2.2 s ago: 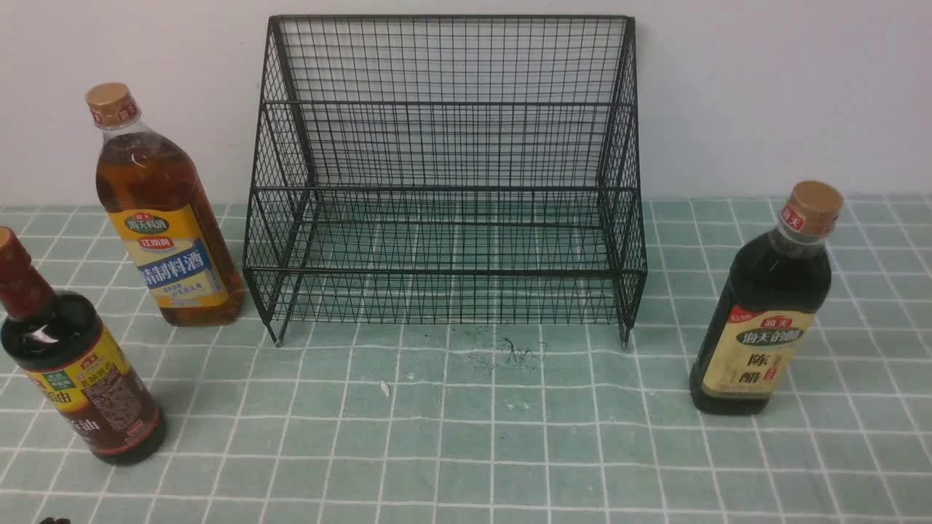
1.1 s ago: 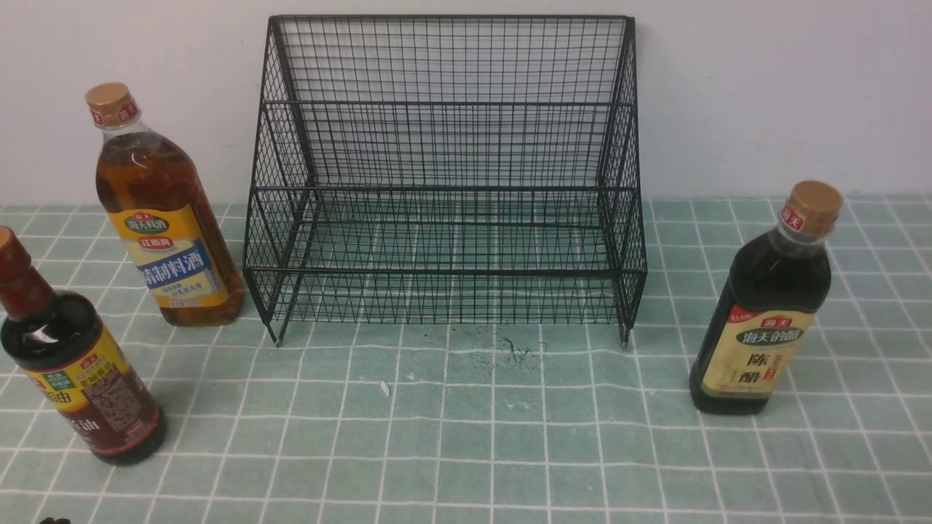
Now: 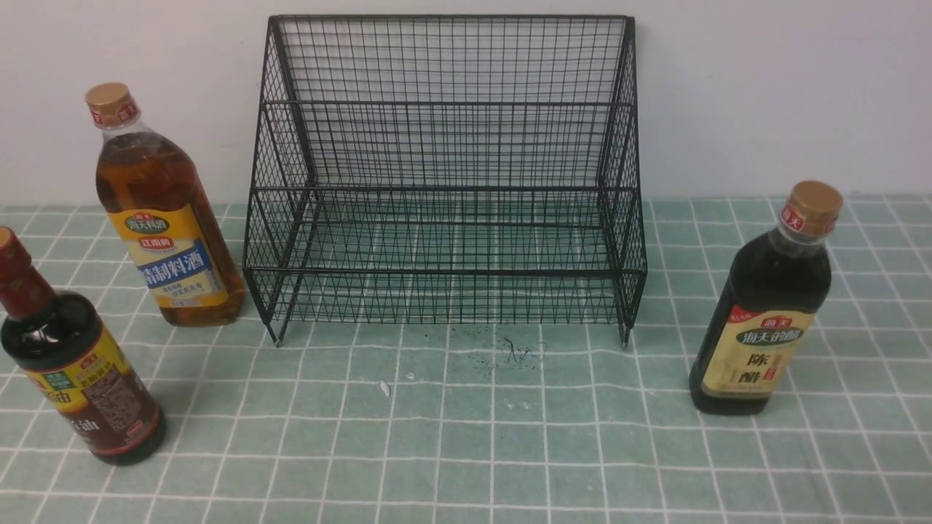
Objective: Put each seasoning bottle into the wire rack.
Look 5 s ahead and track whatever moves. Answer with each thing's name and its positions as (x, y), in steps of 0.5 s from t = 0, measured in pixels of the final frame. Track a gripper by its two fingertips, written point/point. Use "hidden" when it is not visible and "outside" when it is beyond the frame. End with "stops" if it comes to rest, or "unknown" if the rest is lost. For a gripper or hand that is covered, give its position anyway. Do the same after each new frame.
dark soy sauce bottle with red neck: (73, 361) (73, 361) (73, 361) (84, 342) (114, 295) (173, 172) (294, 148) (320, 188) (325, 205) stops
left gripper: outside outside (25, 214)/(75, 255) (69, 230)/(115, 271) (111, 186)/(141, 250) (157, 32)/(194, 73) (309, 17)/(341, 49) (336, 74)/(371, 108) (343, 77)/(377, 115) (241, 40)/(273, 66) (76, 0)/(106, 1)

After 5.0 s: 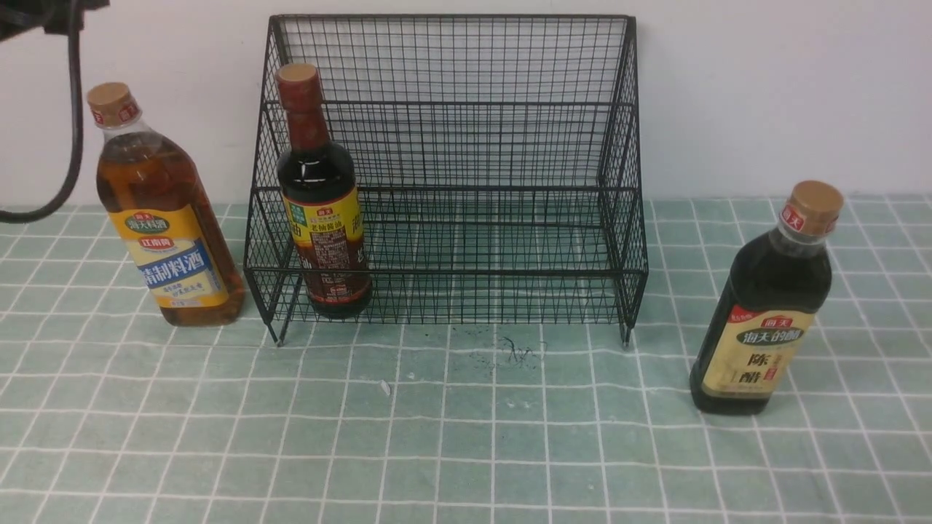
amber cooking wine bottle: (163, 217) (163, 217) (163, 217) (133, 172) (173, 66) (230, 6) (291, 31) (315, 73) (330, 106) (343, 144) (355, 148)
left gripper: (76, 0)/(106, 1) (131, 54)/(166, 87) (150, 93)/(185, 121) (128, 20)/(163, 51) outside outside outside outside outside (327, 0)/(362, 9) outside

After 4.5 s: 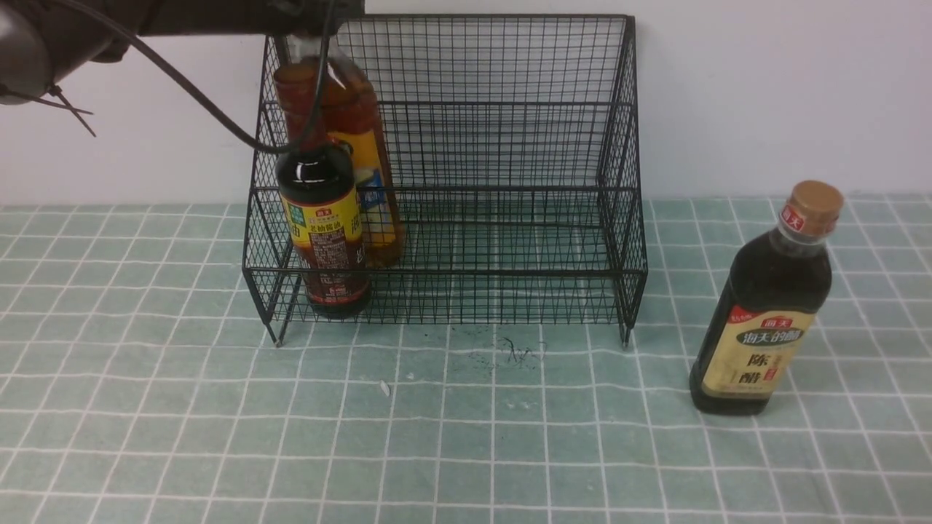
amber cooking wine bottle: (344, 148) (355, 148) (364, 148) stops
left gripper: (326, 0)/(361, 9) outside outside outside outside outside outside (51, 505)/(69, 509) (55, 521)/(73, 523) stops

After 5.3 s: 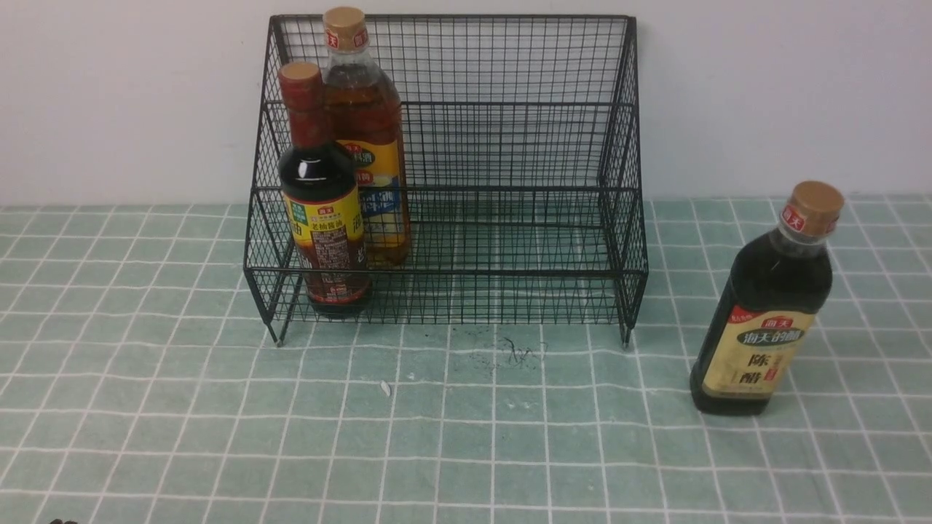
dark vinegar bottle with beige label: (765, 307) (765, 307) (765, 307) (765, 307) (769, 308) (758, 167) (638, 122) (589, 147) (569, 193) (561, 196) (561, 196)
right gripper: outside outside outside (779, 239)/(760, 194) (767, 263)/(749, 218) (785, 75)/(746, 31) (646, 32)/(624, 4) (585, 66)/(564, 39) (557, 124)/(529, 93) (562, 83)/(529, 53) outside

